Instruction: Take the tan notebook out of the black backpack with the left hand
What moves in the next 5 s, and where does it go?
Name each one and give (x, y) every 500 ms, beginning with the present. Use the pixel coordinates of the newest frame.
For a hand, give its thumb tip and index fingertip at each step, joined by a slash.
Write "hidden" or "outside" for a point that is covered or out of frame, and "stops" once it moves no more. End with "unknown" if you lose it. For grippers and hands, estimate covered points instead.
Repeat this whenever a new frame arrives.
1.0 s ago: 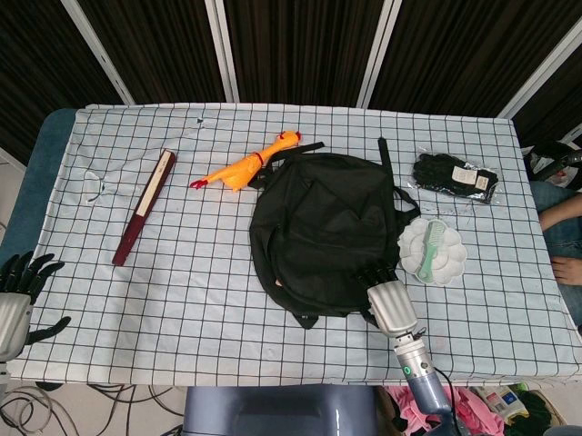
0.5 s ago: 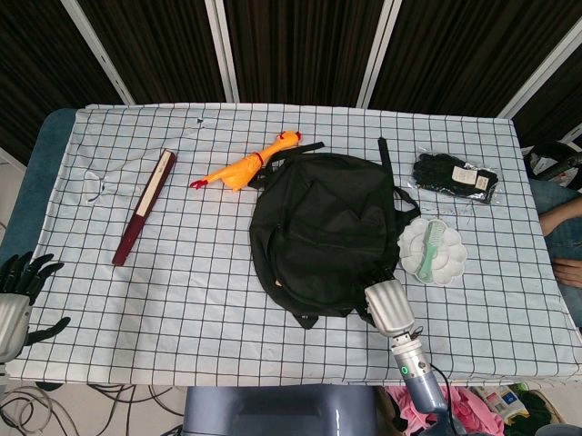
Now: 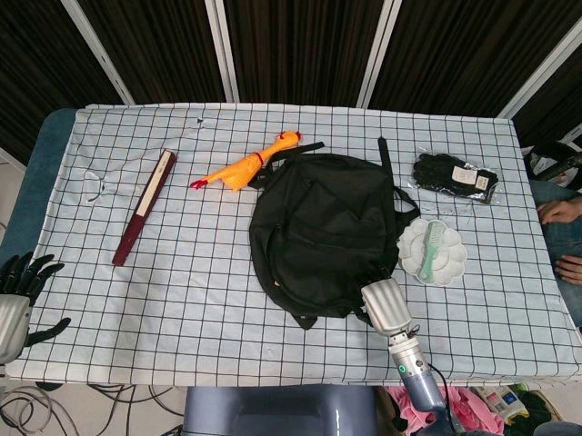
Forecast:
tan spiral notebook: (315, 268) (315, 268) (315, 268) (315, 268) (315, 268) (315, 267) (316, 266) (316, 265) (317, 263) (315, 261) (303, 262)
left robot hand: (70, 320)/(64, 265) (75, 322)/(70, 267) (131, 322)/(138, 271) (210, 300)/(228, 253) (256, 291)/(274, 246) (275, 294)/(296, 257) (287, 283)/(305, 266) (290, 277)/(303, 269) (293, 273)/(300, 268) (290, 271)/(297, 267) (272, 274)/(279, 270)
right robot hand: (352, 303)/(357, 275) (352, 299)/(355, 270) (366, 249)/(367, 228) (375, 218)/(376, 198) (379, 210)/(382, 190) (382, 209)/(385, 189) (388, 209)/(390, 189) (394, 209)/(396, 189) (393, 211)/(395, 191) (398, 210)/(399, 191) (401, 210)/(402, 191)

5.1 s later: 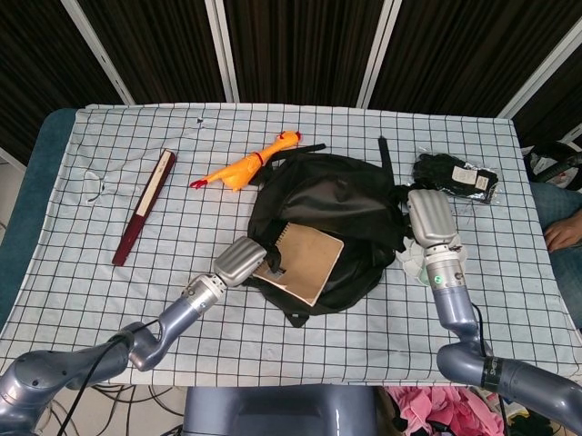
tan spiral notebook: (300, 263) (298, 266) (295, 254) (288, 251) (272, 204) (201, 163) (206, 161) (296, 186) (273, 251) (266, 257) (266, 257)
left robot hand: (268, 274)/(275, 271) (266, 273)/(272, 268) (259, 273)/(262, 263) (254, 259)/(256, 250) (233, 221)/(223, 213) (171, 181)/(156, 176) (181, 177)/(167, 172) (256, 204)/(254, 193) (220, 258)/(248, 215) (135, 276)/(157, 227) (76, 313)/(79, 261)
right robot hand: (401, 210)/(402, 191) (399, 212)/(400, 193) (399, 214)/(400, 195) (399, 214)/(400, 195) (399, 214)/(400, 195) (385, 255)/(380, 228) (412, 293)/(398, 250) (444, 266)/(439, 222) (447, 261)/(444, 215) (451, 265)/(450, 218) (464, 292)/(463, 244)

